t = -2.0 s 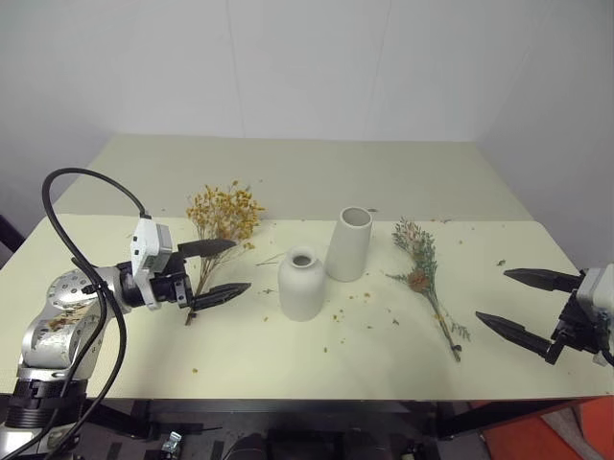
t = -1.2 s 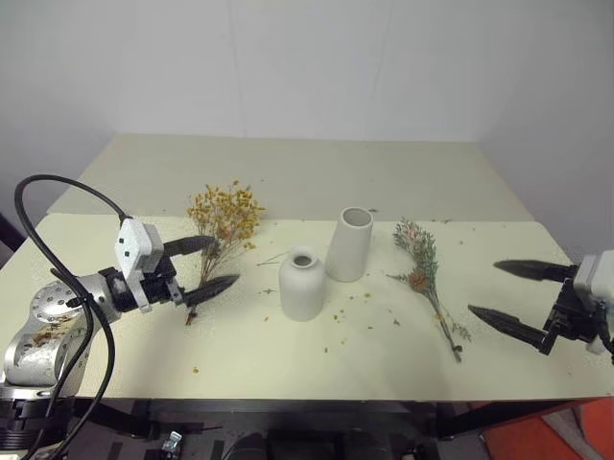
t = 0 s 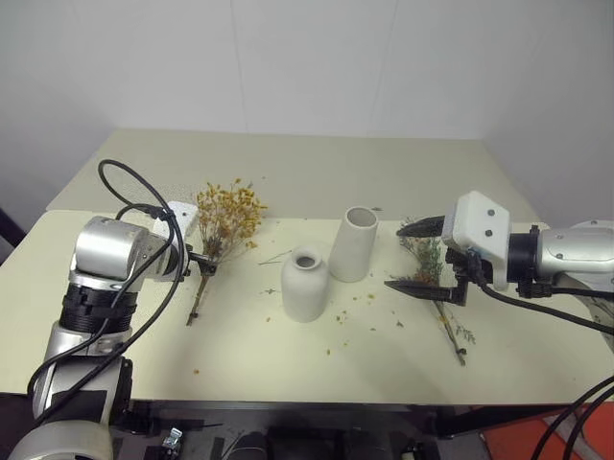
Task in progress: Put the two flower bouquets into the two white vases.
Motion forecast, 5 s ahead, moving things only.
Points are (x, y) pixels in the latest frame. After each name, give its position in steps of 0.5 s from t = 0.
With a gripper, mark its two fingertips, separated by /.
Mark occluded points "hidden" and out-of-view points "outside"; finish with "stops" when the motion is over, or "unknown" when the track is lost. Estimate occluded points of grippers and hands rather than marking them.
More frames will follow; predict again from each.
yellow flower bouquet: (222, 235) (222, 235) (220, 217) (239, 153) (258, 90) (277, 72) (274, 101) (274, 127) (281, 168) (298, 209) (295, 205)
left gripper: (179, 264)/(214, 272) (200, 268)/(208, 271) (200, 250)/(206, 253) (241, 200)/(246, 203) (283, 149)/(286, 153) (314, 143)/(317, 147) (311, 184)/(314, 188) (314, 198)/(316, 213) (317, 202)/(317, 241) (310, 219)/(310, 263) (288, 209)/(291, 258)
right gripper: (395, 234)/(384, 283) (405, 236)/(390, 285) (405, 240)/(390, 287) (420, 256)/(399, 299) (434, 273)/(408, 311) (444, 283)/(414, 319) (447, 283)/(416, 318) (448, 281)/(417, 316) (446, 277)/(415, 313) (436, 270)/(407, 308) (432, 269)/(402, 309)

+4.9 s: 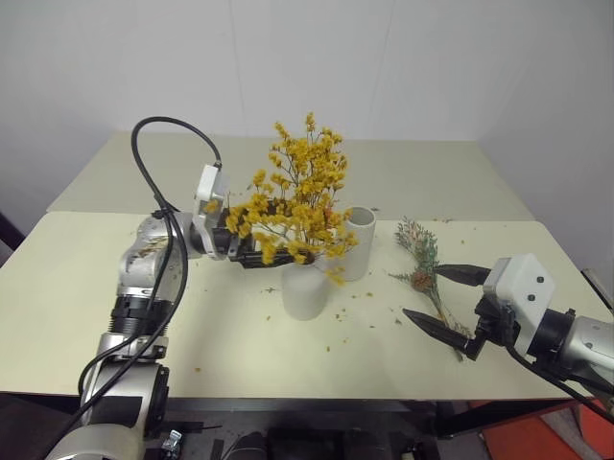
yellow flower bouquet: (296, 204) (288, 208) (286, 208) (282, 206) (282, 205) (285, 205) (276, 205) stops
green bouquet with pine cone: (426, 278) (426, 278) (426, 278) (427, 277) (430, 274) (436, 221) (498, 80) (473, 72) (446, 74) (418, 91) (419, 93)
left gripper: (298, 208)/(301, 257) (245, 211)/(251, 262) (221, 222)/(226, 269) (220, 225)/(228, 271) (222, 224)/(230, 271) (233, 204)/(239, 248) (270, 186)/(273, 230) (280, 193)/(282, 235) stops
right gripper: (432, 269)/(402, 310) (433, 268)/(403, 307) (441, 265)/(414, 297) (441, 269)/(416, 288) (431, 290)/(426, 295) (438, 244)/(434, 248) (470, 121)/(464, 124) (438, 108)/(432, 111) (405, 109)/(399, 112) (377, 126)/(371, 129) (377, 129)/(371, 132)

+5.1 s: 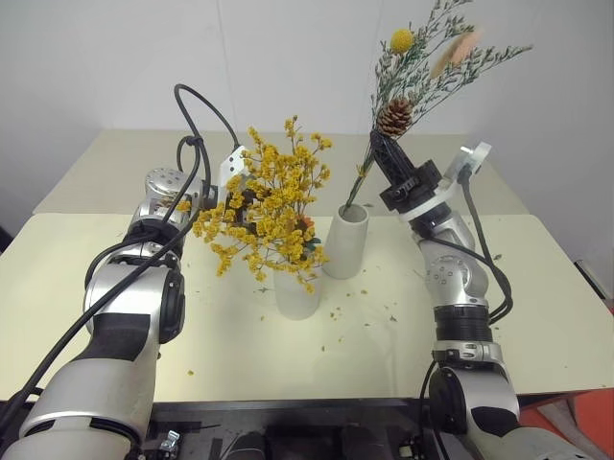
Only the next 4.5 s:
green bouquet with pine cone: (419, 93) (415, 111) (397, 132) (389, 158) (389, 188) (372, 195) stops
left gripper: (284, 194)/(286, 237) (284, 194)/(286, 237) (283, 193)/(285, 236) (283, 192)/(285, 235) (282, 192)/(284, 235) (281, 192)/(283, 235) (248, 203)/(253, 250) (209, 229)/(216, 280) (197, 244)/(201, 294) (179, 247)/(182, 295)
right gripper: (377, 129)/(371, 132) (377, 149)/(370, 151) (366, 171)/(360, 173) (382, 180)/(347, 196) (390, 177)/(353, 211) (400, 185)/(368, 221) (473, 217)/(451, 255) (524, 237)/(502, 279) (516, 246)/(496, 290) (498, 250)/(481, 297)

